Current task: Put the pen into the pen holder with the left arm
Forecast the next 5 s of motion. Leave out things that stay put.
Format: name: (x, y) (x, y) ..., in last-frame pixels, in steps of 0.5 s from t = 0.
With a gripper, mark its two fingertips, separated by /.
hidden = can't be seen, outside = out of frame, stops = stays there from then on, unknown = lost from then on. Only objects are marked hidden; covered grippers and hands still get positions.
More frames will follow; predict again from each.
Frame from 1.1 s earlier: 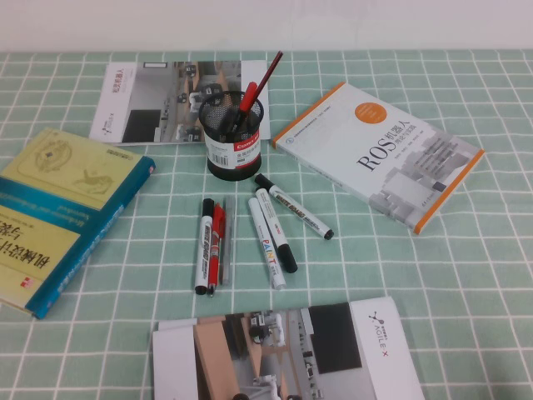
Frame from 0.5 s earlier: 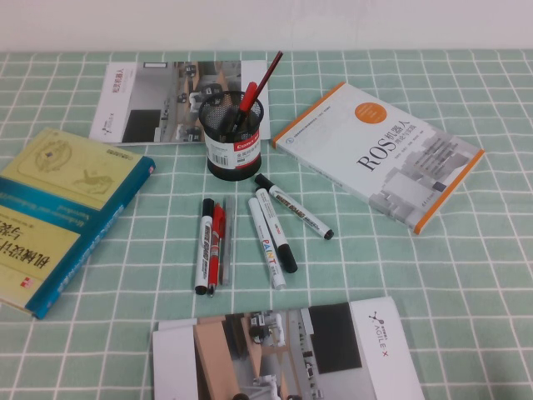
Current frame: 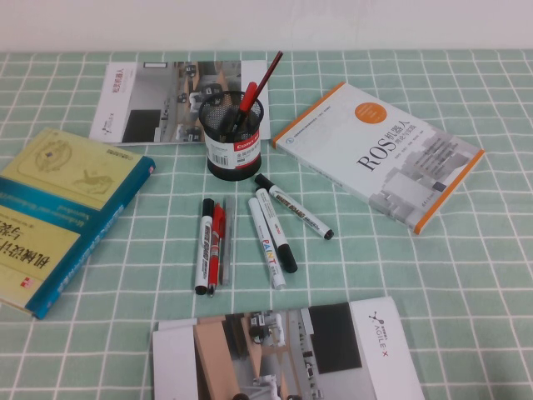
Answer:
white marker with black cap: (204, 247) (204, 247) (204, 247) (204, 247) (204, 247) (204, 247) (202, 246) (197, 246) (195, 207) (194, 87) (207, 59)
black robot gripper: outside outside outside outside (150, 233)/(178, 241) (177, 235)/(206, 242) (175, 251)/(208, 254) (177, 254)/(204, 257) (185, 214)/(201, 216) (186, 93)/(203, 95) (199, 69)/(216, 72)

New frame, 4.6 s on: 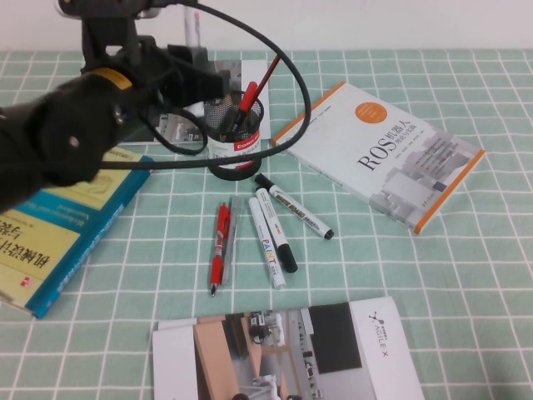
white marker with black cap: (194, 55) (211, 61) (225, 68) hidden hidden (217, 118) stops
black robot gripper: (187, 61)/(204, 63) (204, 72)/(220, 75) (218, 83)/(233, 86) (211, 86)/(231, 92) (186, 84)/(207, 96) (106, 86)/(112, 103) (52, 204)/(63, 216) outside outside outside outside

